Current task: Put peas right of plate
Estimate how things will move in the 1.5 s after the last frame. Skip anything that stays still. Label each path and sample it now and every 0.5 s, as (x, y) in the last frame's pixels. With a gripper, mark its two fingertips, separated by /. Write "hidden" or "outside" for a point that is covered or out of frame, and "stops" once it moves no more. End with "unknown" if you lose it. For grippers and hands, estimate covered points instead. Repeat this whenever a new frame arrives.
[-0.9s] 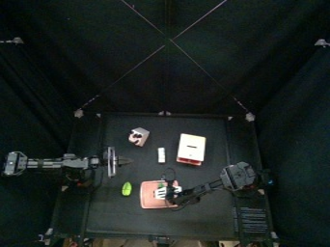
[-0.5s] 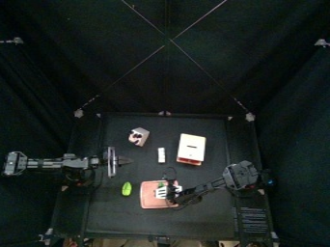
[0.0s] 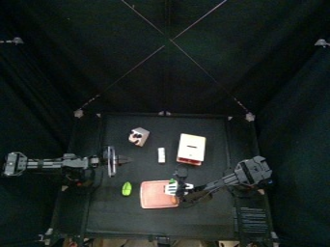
green toy peas: (172, 185) (184, 190) (191, 190) (192, 190)
right gripper: (170, 186)/(175, 186) (182, 191)/(187, 191) (188, 191)/(194, 191) (188, 192)/(196, 192)

